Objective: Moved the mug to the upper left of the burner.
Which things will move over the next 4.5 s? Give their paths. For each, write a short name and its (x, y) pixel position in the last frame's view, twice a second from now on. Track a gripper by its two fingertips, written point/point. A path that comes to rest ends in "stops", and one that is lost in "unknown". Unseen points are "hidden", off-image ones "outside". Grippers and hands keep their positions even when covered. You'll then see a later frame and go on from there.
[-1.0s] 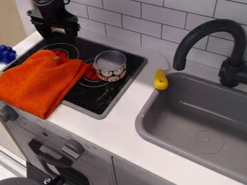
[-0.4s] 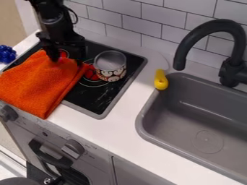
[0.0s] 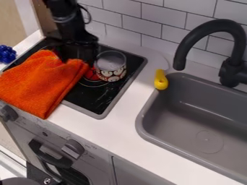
patterned tin can: (110, 66) (110, 66) (110, 66) (112, 64) (115, 62) (109, 55) (100, 48) (92, 46) (85, 43) (79, 41)
black robot gripper: (64, 62)/(91, 67) (88, 72)/(117, 76) (101, 79)/(132, 81) (100, 78)/(131, 78) (102, 76)/(132, 74) (99, 71)/(127, 66) (90, 63)/(117, 55) (83, 59)/(110, 52) (76, 56)/(103, 49) (71, 53)/(98, 46)

